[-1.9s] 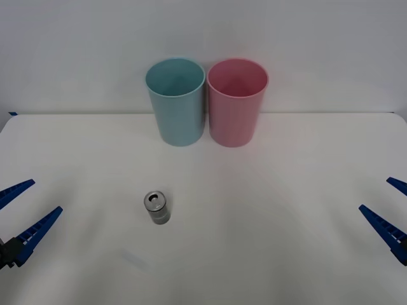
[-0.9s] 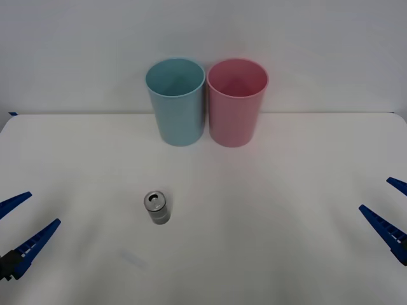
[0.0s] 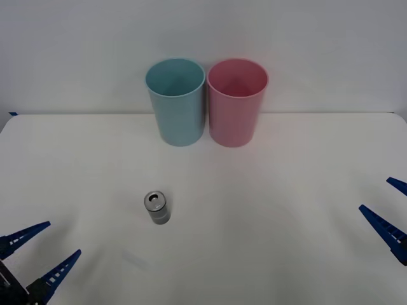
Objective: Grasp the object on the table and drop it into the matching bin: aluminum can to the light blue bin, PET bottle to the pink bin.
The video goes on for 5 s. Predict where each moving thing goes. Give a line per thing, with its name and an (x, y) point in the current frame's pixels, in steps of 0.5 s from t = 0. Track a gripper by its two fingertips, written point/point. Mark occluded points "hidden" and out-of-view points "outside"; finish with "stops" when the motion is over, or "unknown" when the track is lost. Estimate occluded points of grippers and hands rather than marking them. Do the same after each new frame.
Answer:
silver aluminum can: (157, 208) (157, 208) (157, 208) (157, 208) (157, 208) (158, 209) (158, 210) (154, 204) (144, 188) (132, 167) (112, 136)
robot's left gripper: (76, 251)/(48, 225) (109, 240)/(83, 214) (132, 228)/(109, 204) (152, 224)/(128, 200) (169, 222)/(145, 198) (178, 218)/(154, 194) (172, 210)/(162, 200) (168, 206)/(166, 204) (163, 190)/(161, 189) (142, 162)/(140, 160) (121, 128)/(119, 127)

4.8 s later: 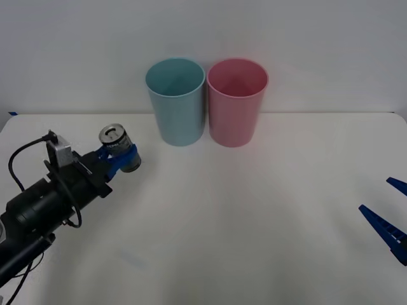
silver aluminum can: (121, 149) (100, 116) (116, 88) (134, 60) (153, 35) (163, 34) (181, 78) hidden hidden hidden hidden
robot's left gripper: (131, 142)/(129, 141) (110, 108)/(108, 107) (123, 68)/(121, 67) (143, 42)/(141, 41) (163, 31)/(160, 30) (173, 29)/(171, 29) (182, 30)/(161, 25) (181, 32)/(151, 26) (156, 37)/(128, 31) (126, 63)/(98, 54) (89, 110)/(60, 92)

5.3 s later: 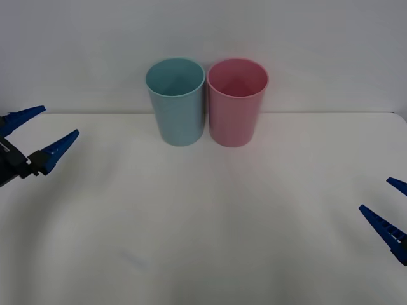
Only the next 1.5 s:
robot's left gripper: (74, 133)/(42, 111) (48, 171)/(19, 142) (31, 196)/(2, 167) (31, 200)/(2, 171)

